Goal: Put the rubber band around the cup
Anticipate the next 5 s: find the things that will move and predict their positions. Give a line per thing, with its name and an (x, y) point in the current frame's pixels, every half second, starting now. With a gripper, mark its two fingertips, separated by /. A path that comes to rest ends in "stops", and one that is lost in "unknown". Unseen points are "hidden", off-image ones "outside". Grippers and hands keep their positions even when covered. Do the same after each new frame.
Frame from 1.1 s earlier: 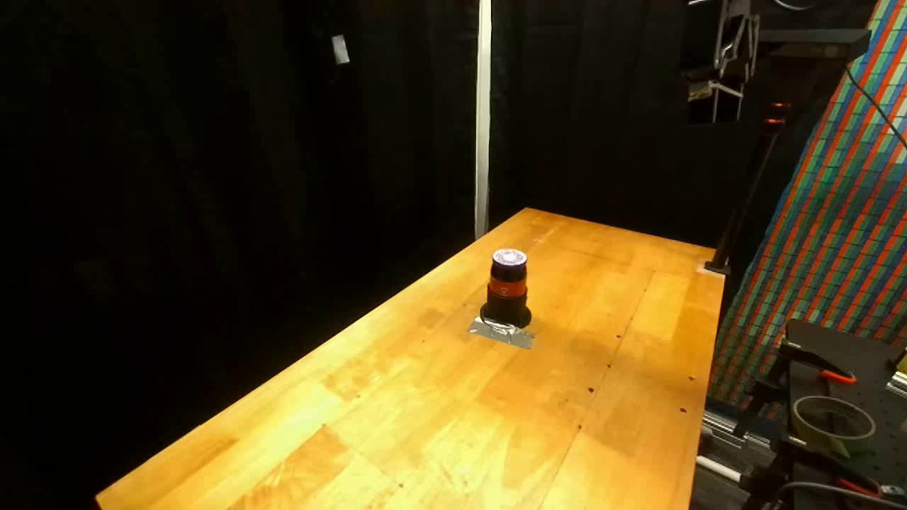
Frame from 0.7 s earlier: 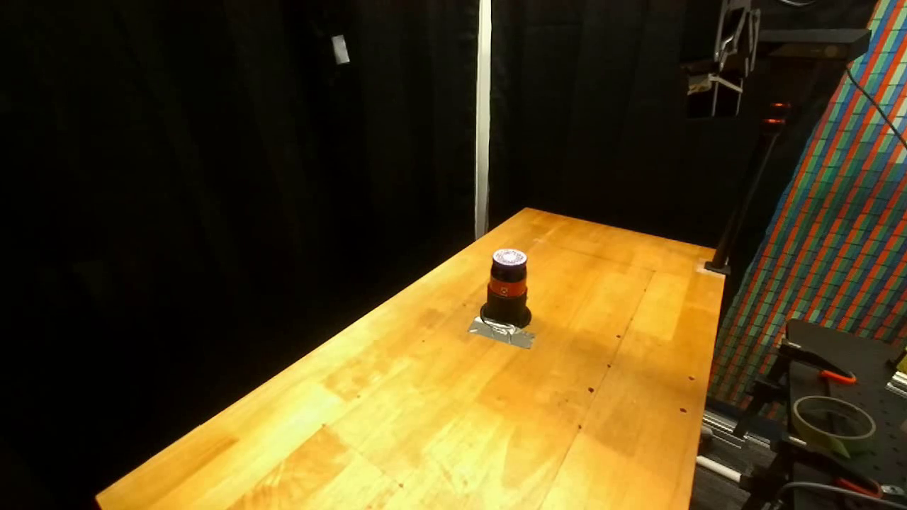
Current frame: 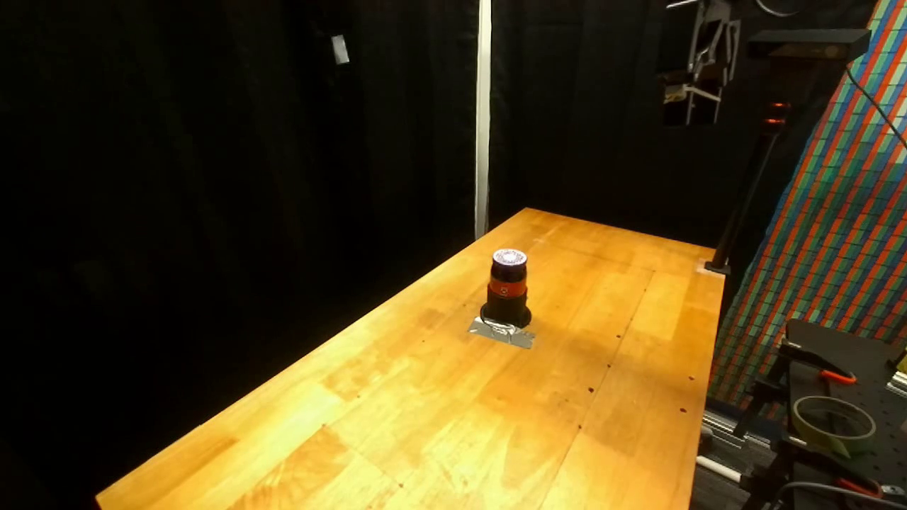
rubber band: (692, 93) (565, 156) (517, 197) (505, 224) (505, 242) (504, 253) (508, 261) (512, 261) (512, 257) (515, 256) (520, 256)
gripper: (704, 122)/(677, 125) (582, 171)/(545, 179) (535, 210)/(498, 220) (522, 234)/(486, 243) (522, 250)/(486, 259) (521, 258)/(486, 268) (526, 266)/(490, 277) (532, 268)/(495, 280) (531, 264)/(493, 275) (541, 264)/(502, 274) (544, 265)/(505, 276)

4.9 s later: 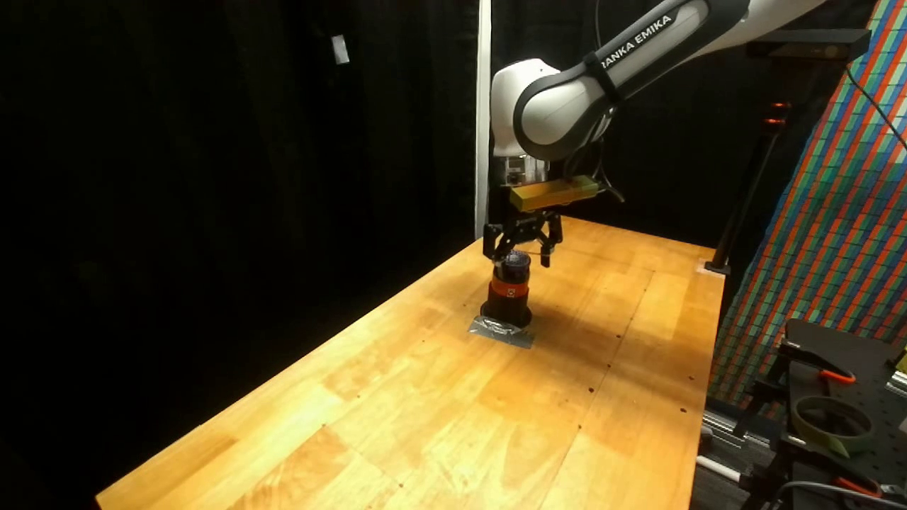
rubber band: (520, 256) (522, 252) (525, 262) (527, 275) (523, 283) (518, 280) (513, 279) (510, 276) (510, 271) stops
gripper: (545, 266)/(505, 277) (548, 258)/(507, 268) (556, 265)/(516, 278) (553, 283)/(514, 298) (550, 294)/(517, 306) (544, 298)/(532, 301) (528, 302)/(523, 303) (528, 298)/(523, 299) (525, 281)/(519, 281) (526, 273)/(522, 273) (527, 266)/(522, 266)

